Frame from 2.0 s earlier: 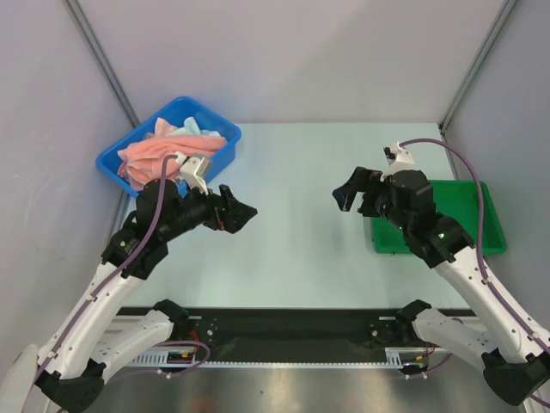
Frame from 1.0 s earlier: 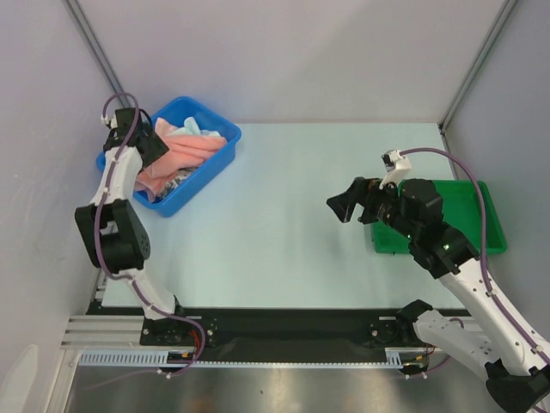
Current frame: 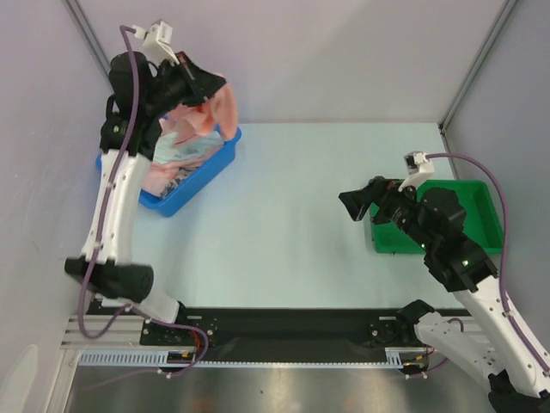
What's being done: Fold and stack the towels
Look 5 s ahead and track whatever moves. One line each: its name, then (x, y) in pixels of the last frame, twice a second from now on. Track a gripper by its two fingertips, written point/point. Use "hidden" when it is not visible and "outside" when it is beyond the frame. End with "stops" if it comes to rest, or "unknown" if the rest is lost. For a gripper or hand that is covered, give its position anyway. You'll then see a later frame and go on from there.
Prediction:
salmon pink towel: (203, 112) (324, 270) (318, 284) (319, 283) (319, 283) (304, 268) (294, 250) (296, 249) (291, 257) (289, 258) (285, 254)
robot's left gripper: (223, 80)/(223, 80) (261, 244)/(261, 244) (248, 243)/(261, 243) (273, 240)/(288, 243) (271, 254)/(273, 254) (268, 246)/(268, 246) (244, 259)/(245, 259) (269, 303)/(276, 307) (263, 189)/(283, 189) (266, 232)/(284, 236) (269, 213)/(287, 218)
robot's right gripper: (341, 194)/(367, 192) (344, 210)/(368, 212) (348, 232)/(361, 235) (376, 232)/(388, 237) (378, 231)/(388, 237) (375, 229)/(375, 229) (331, 170)/(331, 170) (330, 170)/(330, 170) (340, 226)/(340, 226) (336, 228)/(336, 228) (334, 228)/(334, 228)

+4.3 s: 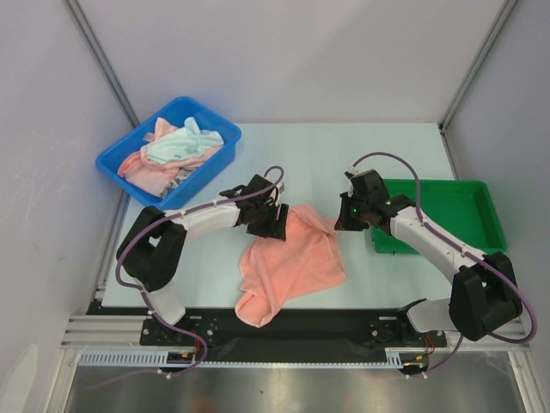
salmon pink towel: (290, 260) (286, 256) (283, 251) (283, 249) stops
robot's left gripper: (267, 235)/(284, 238) (266, 218)/(285, 223) (271, 214)/(271, 214) (286, 254)/(299, 260) (256, 193)/(275, 195) (262, 201)/(274, 207) (268, 212)/(276, 217) stops
robot's right gripper: (337, 227)/(337, 227) (335, 228)/(335, 228) (330, 219)/(330, 219) (350, 223)/(350, 223) (352, 219)/(352, 219) (350, 219)/(350, 219) (349, 218)/(349, 218) (354, 216)/(354, 216) (354, 207)/(354, 207) stops

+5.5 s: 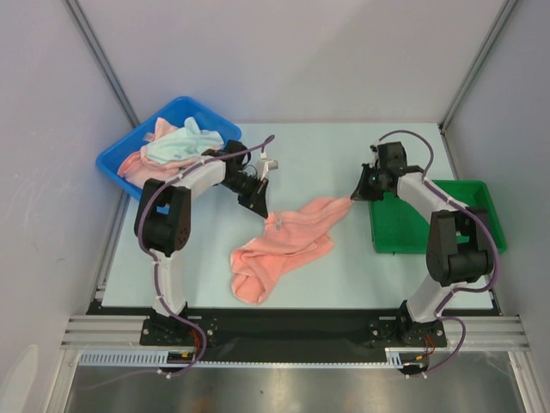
salmon pink towel: (284, 245) (306, 173) (310, 195) (313, 214) (307, 201) (298, 181) (292, 176) (292, 190) (294, 197) (295, 201) (295, 204)
robot's left gripper: (267, 216)/(267, 216) (239, 133)/(239, 133) (211, 158)/(211, 158) (187, 150)/(187, 150) (222, 67)/(222, 67) (239, 74)/(239, 74) (246, 106)/(246, 106) (247, 173)/(247, 173) (249, 200)/(249, 200) (246, 222)/(246, 222) (243, 225)/(243, 225)
robot's right gripper: (353, 197)/(353, 197) (370, 122)/(370, 122) (414, 165)/(414, 165) (457, 154)/(457, 154) (397, 66)/(397, 66) (346, 67)/(346, 67) (344, 105)/(344, 105) (346, 167)/(346, 167) (349, 195)/(349, 195) (348, 224)/(348, 224) (346, 227)/(346, 227)

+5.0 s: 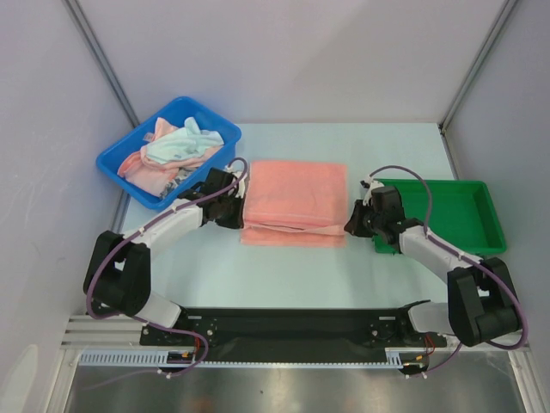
robot's left gripper: (242, 226)/(243, 226) (243, 230)/(251, 231) (244, 236)/(252, 236) (245, 238)/(245, 238) (239, 232)/(246, 232) (243, 234)/(243, 234) (241, 230)/(241, 230) (240, 244)/(240, 244) (238, 246)/(246, 244) (238, 244)/(248, 242) (241, 243)/(248, 241)
robot's right gripper: (346, 228)/(347, 228) (346, 224)/(351, 225) (343, 235)/(348, 236) (345, 238)/(348, 238) (346, 238)/(346, 238) (346, 238)/(346, 238) (346, 238)/(346, 238) (347, 236)/(347, 236) (345, 239)/(350, 240) (342, 242)/(348, 243) (341, 244)/(348, 245)

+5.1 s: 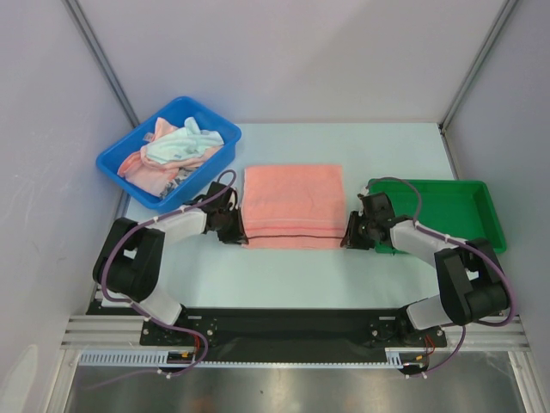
salmon pink towel: (293, 207) (294, 201) (296, 184) (309, 135) (296, 186) (294, 207) (292, 220) stops
robot's left gripper: (245, 243)/(247, 242) (247, 225)/(247, 225) (255, 149)/(255, 149) (264, 102)/(264, 102) (253, 213)/(253, 213) (239, 267)/(248, 264) (246, 199)/(261, 197) (246, 181)/(258, 182) (240, 175)/(252, 177) (240, 174)/(253, 178) (243, 168)/(254, 173)
robot's right gripper: (342, 244)/(346, 245) (347, 223)/(347, 223) (359, 159)/(359, 159) (357, 90)/(357, 90) (354, 203)/(354, 203) (350, 257)/(358, 259) (339, 196)/(343, 197) (332, 179)/(335, 180) (335, 176)/(338, 176) (337, 174)/(343, 173) (340, 160)/(347, 159)

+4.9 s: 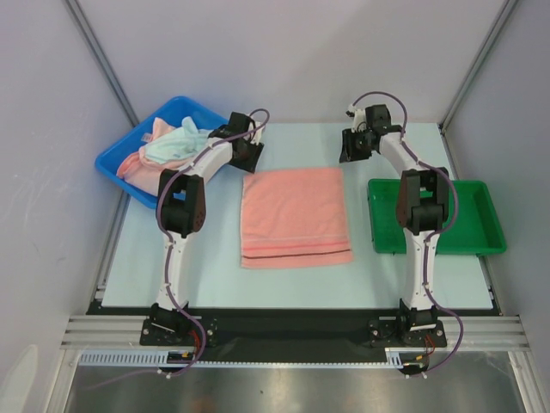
robot's left gripper: (243, 168)/(254, 172) (244, 169)/(255, 174) (248, 156)/(261, 162) (251, 170)/(261, 176) (256, 170)/(256, 170) (250, 165)/(259, 171) (251, 163)/(259, 169) (259, 168)/(259, 168) (254, 156)/(254, 156) (248, 173)/(248, 173) (247, 200)/(247, 200)
robot's right gripper: (341, 161)/(347, 160) (339, 170)/(341, 170) (349, 171)/(349, 171) (349, 171)/(349, 171) (349, 171)/(349, 171) (350, 168)/(350, 168) (349, 168)/(349, 168) (349, 167)/(349, 167) (354, 163)/(354, 163) (353, 175)/(353, 175) (358, 205)/(358, 205)

